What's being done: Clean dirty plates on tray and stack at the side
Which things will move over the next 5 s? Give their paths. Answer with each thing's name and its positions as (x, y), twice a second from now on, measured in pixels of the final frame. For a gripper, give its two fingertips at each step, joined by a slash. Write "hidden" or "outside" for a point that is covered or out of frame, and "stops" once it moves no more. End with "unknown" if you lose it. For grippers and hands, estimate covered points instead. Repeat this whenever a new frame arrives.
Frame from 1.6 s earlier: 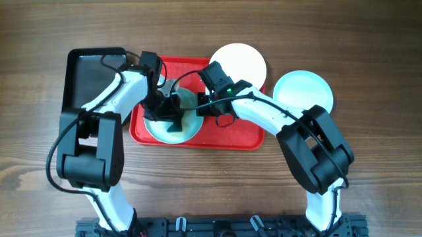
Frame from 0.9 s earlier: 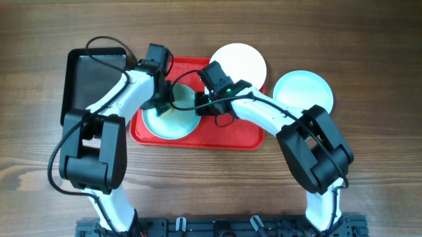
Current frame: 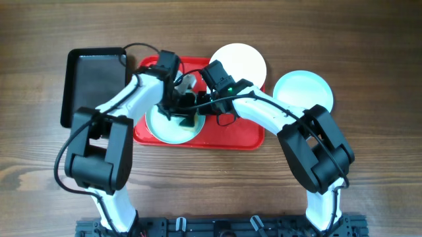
green and yellow sponge: (189, 120) (180, 124) (172, 129) (165, 129) (159, 127) (153, 125) (155, 87) stops
light blue plate: (175, 116) (175, 116) (174, 115) (172, 115) (170, 115) (169, 115) (169, 115) (169, 115) (183, 108) (211, 100) (212, 90)
robot's left gripper: (192, 113)/(192, 113) (175, 97)/(175, 97) (156, 122)/(156, 122) (192, 109)/(193, 109) (163, 98)/(163, 98) (147, 124)/(147, 124) (150, 80)/(151, 80) stops
robot's right gripper: (202, 107)/(202, 107) (203, 105)/(203, 105) (199, 108)/(199, 108) (203, 106)/(203, 106) (202, 106)/(202, 106) (197, 109)/(197, 109) (198, 110)/(198, 110) (197, 115)/(198, 115) (211, 110)/(211, 110) (241, 93)/(241, 93) (234, 88)/(234, 88)

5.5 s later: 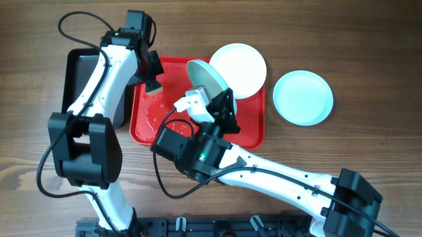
light blue plate: (211, 88) (197, 99) (237, 78) (309, 87) (303, 97) stops
white plate: (237, 71) (237, 71) (237, 71) (237, 71) (237, 71) (237, 71) (237, 71) (236, 71) (206, 95) (190, 110) (187, 113)
robot's right gripper: (227, 87)/(228, 87) (217, 97)/(217, 97) (273, 76)/(273, 76) (341, 102)/(341, 102) (325, 104)/(333, 109) (283, 77)/(292, 82) (261, 86)/(268, 90) (258, 89)/(259, 89) (241, 98)/(241, 99) (209, 117)/(218, 118) (208, 97)/(218, 94)

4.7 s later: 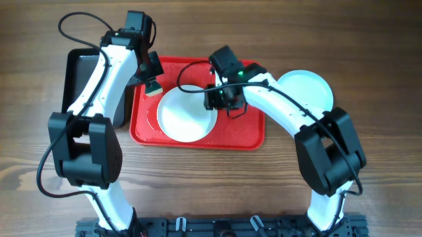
green and yellow sponge: (153, 87) (153, 87) (153, 87) (166, 95) (170, 97) (172, 97) (174, 97) (193, 100) (179, 96) (176, 99) (192, 99)
white plate: (187, 113) (187, 113) (189, 103) (191, 91) (193, 90) (191, 91) (190, 92) (190, 93) (189, 93) (187, 97) (187, 96)
robot's left gripper: (148, 79)/(148, 79) (148, 79)/(148, 79) (149, 79)/(149, 79) (164, 87)/(164, 87) (174, 90)/(174, 90) (180, 84)/(180, 84) (173, 90)/(173, 90) (203, 97)/(203, 97) (182, 85)/(182, 85) (168, 106)/(168, 106) (198, 95)/(198, 95)
robot's right gripper: (205, 102)/(219, 102) (212, 101)/(217, 99) (217, 104)/(217, 104) (219, 93)/(220, 93) (219, 93)/(220, 93) (218, 94)/(218, 94) (217, 95)/(217, 95) (217, 95)/(217, 95) (217, 95)/(217, 95) (213, 97)/(213, 97) (213, 98)/(214, 98)

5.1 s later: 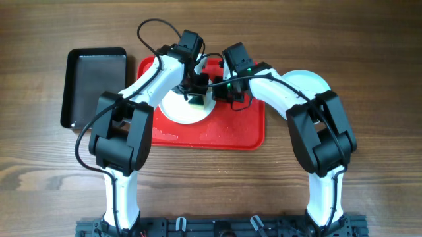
green and yellow sponge: (196, 99) (173, 97) (169, 109) (184, 125) (194, 128) (193, 114) (192, 99) (191, 89) (182, 91) (174, 96) (184, 97)
white plate: (187, 96) (179, 103) (181, 110) (187, 114) (191, 112) (191, 101) (191, 90) (190, 84) (184, 90) (179, 96) (180, 97)
robot's left gripper: (199, 90)/(199, 90) (166, 93)/(166, 93) (170, 105)/(170, 105) (176, 112)/(176, 112) (202, 129)/(202, 129) (196, 103)/(196, 103) (188, 91)/(188, 91) (191, 81)/(191, 81) (167, 88)/(167, 88) (167, 93)/(167, 93) (188, 98)/(188, 98)

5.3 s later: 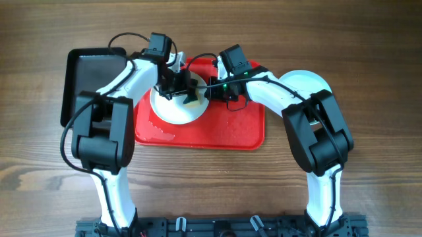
green and yellow sponge: (190, 97) (169, 105) (181, 117) (188, 96) (162, 95) (150, 95) (142, 95) (151, 94) (155, 98) stops
white plate: (180, 97) (173, 106) (177, 111) (179, 98) (178, 101) (179, 103) (190, 107) (214, 90) (223, 76) (228, 71) (220, 80)
robot's left gripper: (189, 91)/(189, 91) (164, 101)/(164, 101) (185, 112)/(185, 112) (185, 89)/(185, 88) (148, 83)/(148, 83) (146, 86)/(146, 86) (138, 87)/(138, 87) (147, 86)/(147, 86) (151, 91)/(151, 91) stops
robot's right gripper: (206, 96)/(207, 96) (201, 101)/(201, 101) (203, 100)/(203, 100) (206, 97)/(206, 97) (205, 99)/(206, 99) (202, 98)/(206, 98) (219, 104)/(220, 104) (242, 83)/(242, 82) (241, 74)/(241, 74) (242, 70)/(243, 70) (235, 78)/(235, 78)

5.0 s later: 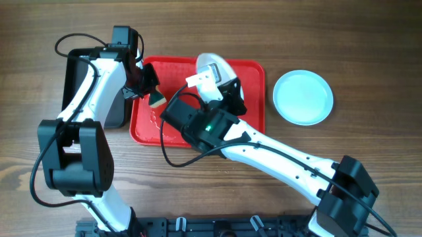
green and yellow sponge: (156, 98) (156, 97) (156, 95) (164, 93) (158, 99) (100, 88) (105, 95) (104, 93) stops
white plate: (220, 80) (215, 97) (293, 75) (300, 91) (303, 97) stops
robot's left gripper: (151, 91)/(152, 91) (151, 91)/(152, 90) (152, 88)/(152, 88) (163, 85)/(163, 85) (153, 91)/(153, 91) (97, 82)/(97, 82) (87, 97)/(116, 88) (52, 66)/(90, 56) stops
robot's right gripper: (235, 78)/(235, 78) (243, 87)/(244, 87) (327, 85)/(327, 85) (338, 107)/(340, 108) (316, 99)/(341, 115) (303, 84)/(330, 97) (302, 86)/(329, 98) (320, 73)/(355, 82) (332, 83)/(368, 97) (339, 68)/(380, 75) (295, 116)/(331, 110)

